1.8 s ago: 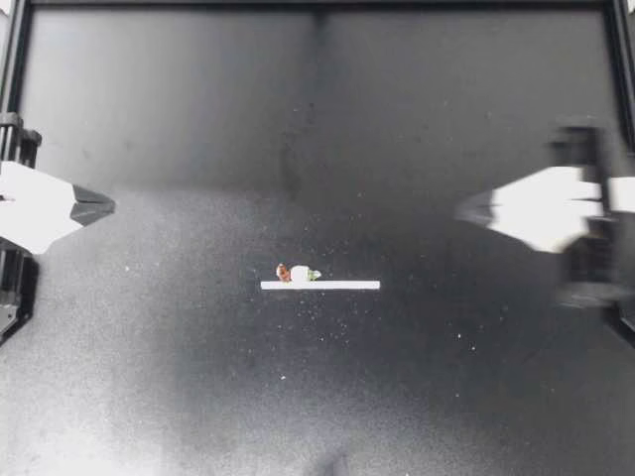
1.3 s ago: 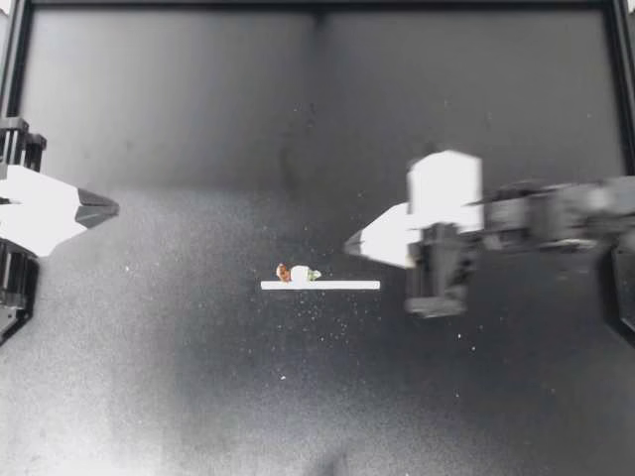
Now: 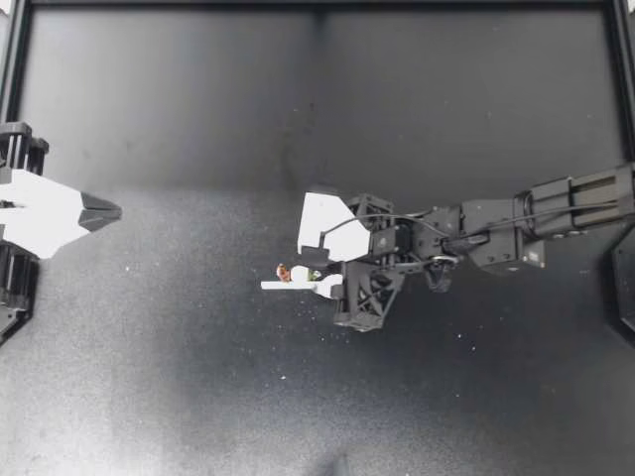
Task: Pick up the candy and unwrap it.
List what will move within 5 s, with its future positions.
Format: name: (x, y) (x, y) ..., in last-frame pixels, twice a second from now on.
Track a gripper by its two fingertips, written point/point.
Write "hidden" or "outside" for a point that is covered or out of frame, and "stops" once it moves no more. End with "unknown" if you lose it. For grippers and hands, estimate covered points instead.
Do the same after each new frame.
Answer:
wrapped candy: (299, 274) (297, 263) (295, 252) (296, 242) (303, 240) (307, 241) (304, 239) (308, 238) (307, 238) (301, 244) (295, 251)
robot's left gripper: (98, 211)/(98, 213) (102, 215)/(102, 217) (162, 208)/(160, 264) (237, 207)/(237, 261) (269, 221)/(269, 250) (269, 215)/(270, 258) (274, 211)/(275, 261) (270, 234)/(270, 235) (256, 234)/(256, 234) (249, 232)/(249, 232) (254, 234)/(254, 234)
robot's right gripper: (322, 292)/(327, 253) (327, 271)/(328, 270) (324, 249)/(324, 248) (329, 237)/(329, 236) (337, 236)/(337, 236) (339, 235)/(339, 235) (337, 235)/(337, 234) (341, 237)/(341, 237) (352, 237)/(352, 237) (353, 240)/(353, 240) (335, 240)/(335, 240)

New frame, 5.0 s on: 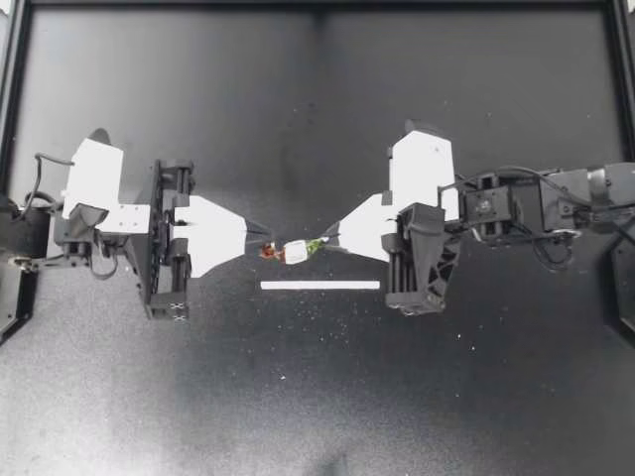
wrapped candy: (295, 251) (294, 246) (294, 242) (294, 243) (296, 245) (299, 246) (307, 265) (306, 274) (303, 280) (302, 283) (298, 279)
robot's left gripper: (254, 234)/(254, 234) (228, 242)/(228, 244) (244, 211)/(244, 263) (262, 215)/(262, 255) (254, 234)/(254, 235) (255, 237)/(255, 237) (262, 250)/(262, 251) (261, 274)/(261, 275) (256, 273)/(256, 273) stops
robot's right gripper: (335, 240)/(335, 240) (338, 238)/(338, 238) (337, 239)/(337, 239) (336, 243)/(336, 243) (339, 245)/(339, 245) (342, 246)/(342, 245) (343, 260)/(348, 208) (337, 246)/(331, 208) (324, 271)/(308, 240) (315, 280)/(299, 252) (308, 272)/(304, 264)

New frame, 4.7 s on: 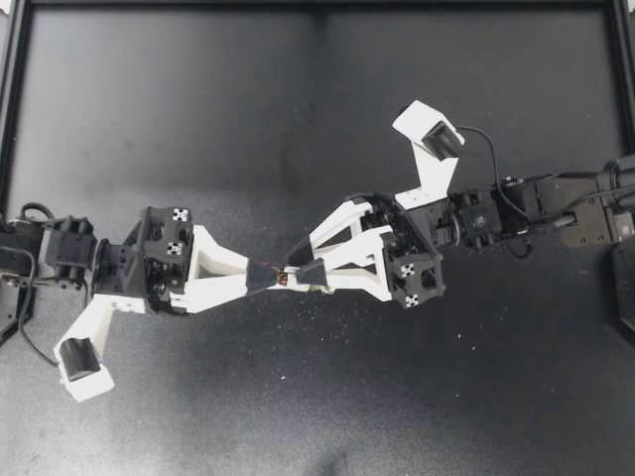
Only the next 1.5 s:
wrapped candy: (302, 283) (296, 276) (285, 261) (295, 231)
robot's left gripper: (256, 272)/(256, 273) (253, 268)/(253, 268) (244, 239)/(242, 282) (242, 214)/(249, 265)
robot's right gripper: (313, 280)/(300, 254) (305, 260)/(305, 260) (302, 241)/(301, 240) (314, 210)/(314, 210)

